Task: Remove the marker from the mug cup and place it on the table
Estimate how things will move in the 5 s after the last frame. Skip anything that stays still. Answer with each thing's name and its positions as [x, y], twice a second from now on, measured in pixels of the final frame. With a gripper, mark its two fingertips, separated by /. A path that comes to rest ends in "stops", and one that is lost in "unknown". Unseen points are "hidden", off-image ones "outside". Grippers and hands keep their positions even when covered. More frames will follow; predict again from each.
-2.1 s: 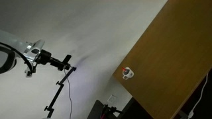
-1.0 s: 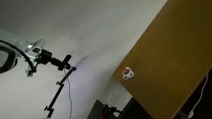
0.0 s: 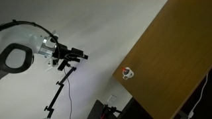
gripper: [87, 57]/[80, 60] [91, 56]/[82, 61] [92, 57]/[83, 63] [92, 57]/[83, 63] [91, 57]/[83, 65] [92, 58]/[86, 67] [98, 59]/[93, 68] [103, 60]/[98, 68] [109, 62]/[104, 69] [110, 62]/[105, 69] [113, 63]/[108, 70]

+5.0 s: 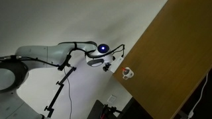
gripper: [113, 63]/[108, 70] [116, 63]/[111, 70] [120, 64]/[115, 71] [122, 64]/[118, 71] [123, 64]/[118, 71] [124, 66]/[119, 71] [124, 66]/[120, 71] [124, 66]/[120, 70] [124, 67]/[121, 70] stops

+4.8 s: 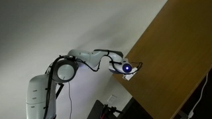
red-capped marker: hidden hidden hidden hidden hidden hidden hidden [144, 78] [147, 76] [150, 74] [153, 73]
gripper: [124, 68]/[122, 69] [123, 66]/[121, 68] [122, 63]/[121, 65] [121, 61]/[120, 63] [121, 62]/[119, 64] [128, 70]/[127, 71] [135, 72]/[133, 73] [140, 72]/[138, 74] [145, 70]/[143, 71] [147, 68]/[145, 69] [149, 67]/[147, 69]

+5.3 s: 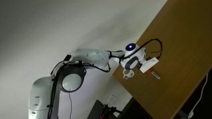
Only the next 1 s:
gripper: [150, 66]/[146, 69] [150, 62]/[143, 69] [146, 61]/[139, 68]

